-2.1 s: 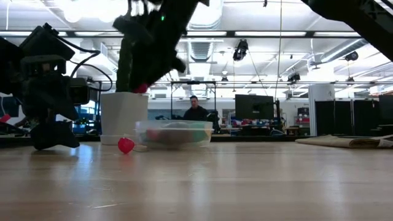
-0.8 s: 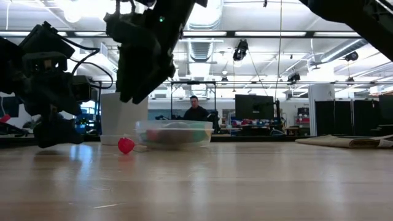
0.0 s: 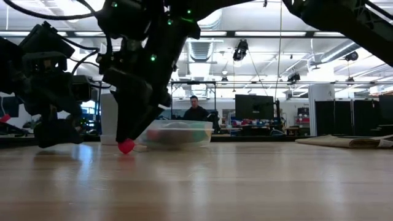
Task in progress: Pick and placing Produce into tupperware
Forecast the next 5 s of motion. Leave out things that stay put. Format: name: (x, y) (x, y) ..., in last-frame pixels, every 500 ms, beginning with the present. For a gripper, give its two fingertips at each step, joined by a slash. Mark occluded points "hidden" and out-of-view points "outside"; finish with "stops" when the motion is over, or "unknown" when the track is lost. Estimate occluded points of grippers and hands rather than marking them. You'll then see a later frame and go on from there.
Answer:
red strawberry: (126, 145) (125, 145) (124, 145) (122, 144) (124, 115) (127, 83) hidden hidden hidden hidden hidden
left gripper: (83, 141)/(82, 114) (83, 141)/(82, 114) (83, 141)/(82, 114) (83, 141)/(82, 114) (83, 141)/(82, 114) (83, 141)/(82, 113) (83, 141)/(83, 113) (87, 137)/(85, 108) (94, 126)/(91, 95) (102, 116)/(97, 83) (104, 112)/(99, 78)
right gripper: (119, 143)/(130, 142) (123, 147)/(133, 146) (123, 153)/(132, 150) (120, 153)/(129, 150) (120, 124)/(129, 122) (127, 93)/(138, 92) (144, 93)/(159, 95) (154, 93)/(171, 97) outside outside outside

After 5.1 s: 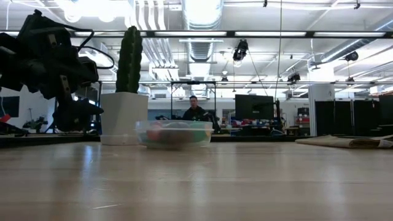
left gripper: (104, 111)/(99, 78) (106, 105)/(99, 73) (114, 82)/(105, 49) (122, 58)/(111, 25) (107, 9)/(85, 3) outside outside (84, 51)/(77, 12) stops
right gripper: outside outside outside outside (323, 0)/(339, 0) (320, 5)/(336, 0) (316, 17)/(332, 2) (314, 25)/(330, 4) stops

